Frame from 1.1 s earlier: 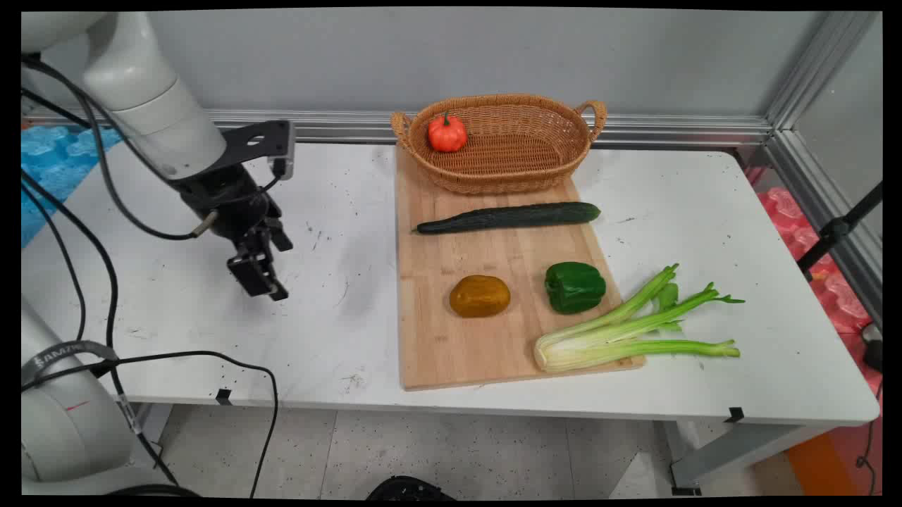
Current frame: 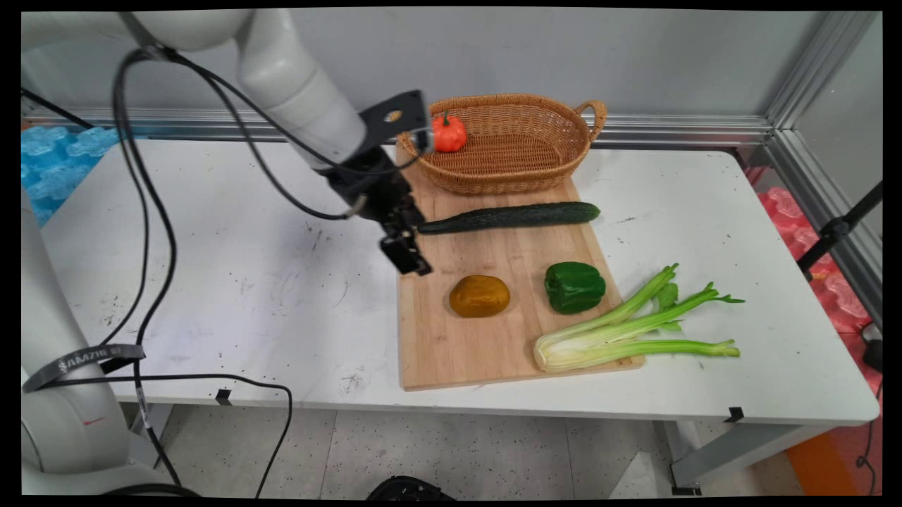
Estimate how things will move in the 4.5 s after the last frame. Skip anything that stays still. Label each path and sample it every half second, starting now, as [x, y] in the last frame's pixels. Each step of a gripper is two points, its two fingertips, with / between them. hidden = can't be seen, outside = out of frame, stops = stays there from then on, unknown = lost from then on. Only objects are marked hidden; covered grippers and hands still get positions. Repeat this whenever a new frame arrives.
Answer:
yellow-brown potato: [479, 296] [479, 296] [479, 296] [479, 296] [483, 294] [506, 244] [528, 184] [532, 132] [517, 118] [503, 119]
black robot gripper: [423, 270]/[421, 228] [443, 286]/[440, 242] [462, 301]/[459, 255] [481, 315]/[477, 268] [483, 311]/[482, 277] [509, 260]/[504, 229] [532, 197]/[526, 171] [537, 144]/[530, 119] [519, 131]/[515, 106] [506, 131]/[502, 107]

